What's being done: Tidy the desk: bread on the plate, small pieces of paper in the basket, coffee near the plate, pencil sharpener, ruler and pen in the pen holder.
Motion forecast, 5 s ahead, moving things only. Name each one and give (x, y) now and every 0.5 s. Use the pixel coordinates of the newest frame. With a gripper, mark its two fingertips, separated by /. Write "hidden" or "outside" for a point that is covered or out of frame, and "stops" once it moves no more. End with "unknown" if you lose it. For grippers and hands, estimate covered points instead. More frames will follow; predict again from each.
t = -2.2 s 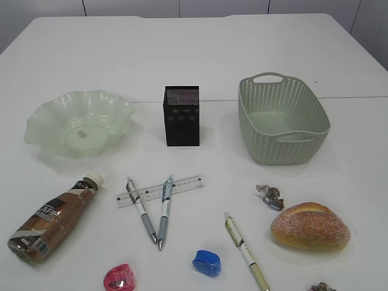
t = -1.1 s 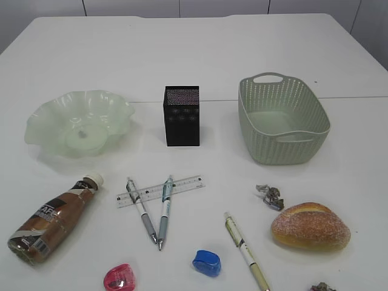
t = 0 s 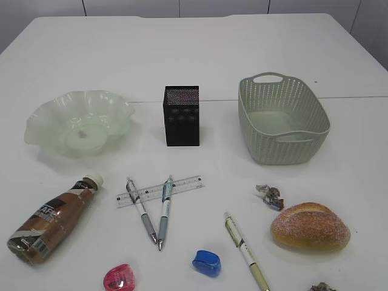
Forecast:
sugared bread roll: (310, 227) (310, 227) (310, 227) (310, 227) (310, 227) (310, 226) (308, 226) (310, 230) (313, 213) (280, 170) (215, 160)
robot's left gripper: outside outside outside outside outside outside outside outside outside outside/(10, 152) (30, 133)/(45, 118)
robot's right gripper: outside (363, 159)/outside (337, 203)/(357, 186) (346, 235)/(353, 208) (334, 241)/(340, 214) (326, 242)/(331, 217) (324, 236)/(327, 221) (326, 241)/(327, 231) (334, 220)/(336, 209) (308, 180)/(311, 170) (246, 169)/(251, 158)

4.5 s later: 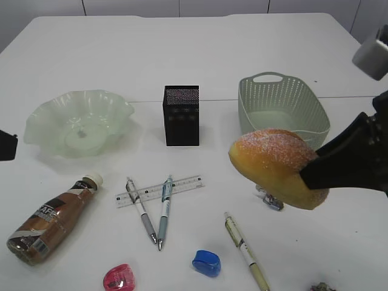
sugared bread roll: (278, 169) (212, 159) (174, 150) (169, 145) (169, 145) (169, 146) (167, 146) (161, 143) (135, 119) (80, 106) (64, 105)
robot's left gripper: outside/(12, 150) (32, 132)/(47, 118) (75, 114)/(83, 101) (116, 131)/(129, 125) (136, 125)/(145, 124) (145, 124)/(151, 122) (146, 128)/(148, 128) (145, 126)/(147, 127) (113, 102)/(116, 101) (56, 79)/(63, 78) (52, 94)/(60, 92)
robot's right gripper: (307, 179)/(310, 169) (243, 169)/(248, 158) (203, 168)/(210, 157) (197, 160)/(205, 151) (195, 161)/(204, 152) (195, 162)/(204, 152) (193, 166)/(205, 151) (186, 160)/(213, 134) (195, 164)/(221, 137) (265, 184)/(298, 167) (332, 178)/(373, 161)

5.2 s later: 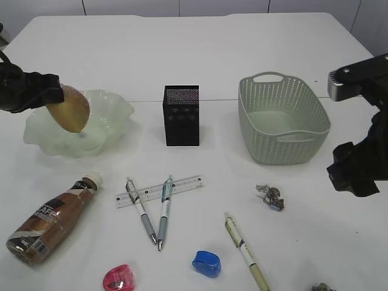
sugared bread roll: (67, 108) (68, 110) (96, 115) (107, 117) stops
robot's left gripper: (60, 95)/(68, 92) (54, 95)/(76, 91) (56, 87)/(83, 81) (40, 101)/(66, 100) outside/(5, 119) outside outside outside outside stops
robot's right gripper: (338, 182)/(375, 167) (345, 199)/(379, 188) (344, 202)/(377, 191) (347, 215)/(380, 204) (362, 209)/outside (372, 220)/outside (367, 225)/outside (343, 284)/(372, 262) outside/(350, 285) outside/(337, 285) outside

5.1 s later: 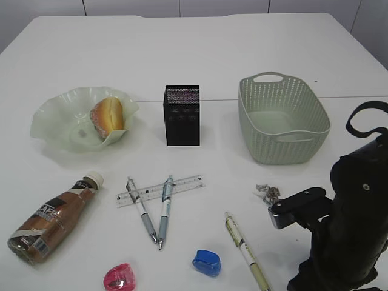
crumpled paper ball: hidden hidden (304, 165) (282, 142) (259, 120) stops
twisted paper scrap: (270, 197) (270, 197) (270, 197) (270, 197) (270, 197) (270, 197) (270, 197) (270, 197) (272, 198) (276, 200) (280, 189)
robot's right gripper: outside outside/(326, 289) (291, 154)/(300, 151) (271, 92)/(280, 91) (259, 96)/(286, 92) (274, 148)/(303, 141) (259, 198)/(287, 190) (251, 203)/(278, 196) (262, 200)/(289, 195) (271, 200)/(281, 198) (278, 198)/(282, 197)

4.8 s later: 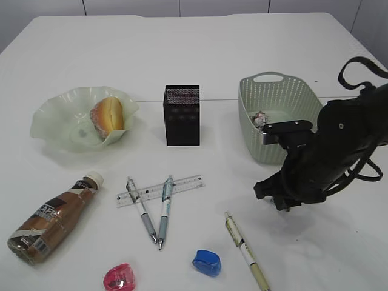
twisted paper scrap: (279, 201) (282, 163) (285, 125) (287, 110) hidden hidden hidden hidden hidden hidden hidden
robot's left gripper: outside outside outside outside outside outside outside/(8, 181) (21, 195)/(53, 205) (44, 188)/(73, 200) (52, 201)/(79, 213) (57, 210)/(81, 220)
robot's right gripper: (277, 204)/(282, 203) (283, 176)/(287, 175) (302, 88)/(306, 87) (280, 94)/(298, 93) (294, 107)/(322, 104) (350, 169)/(381, 162) (385, 221)/outside stops

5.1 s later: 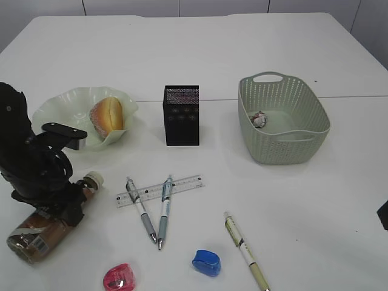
brown coffee bottle: (53, 219) (55, 217) (45, 187) (22, 165) (26, 147) (37, 131) (50, 122) (66, 136) (83, 150) (83, 162) (78, 170)
robot's left gripper: (58, 210)/(80, 219) (62, 209)/(83, 216) (54, 180)/(76, 187) (22, 161)/(47, 169) (7, 114)/(33, 114) (36, 103)/(59, 105) (53, 128)/(74, 132) (78, 149)/(98, 153) (90, 153)/(108, 157) (87, 157)/(113, 164) (84, 137)/(111, 145)
robot's right gripper: (386, 222)/outside (386, 222)/outside (387, 224)/outside outside (385, 228)/outside (386, 231)/outside stops

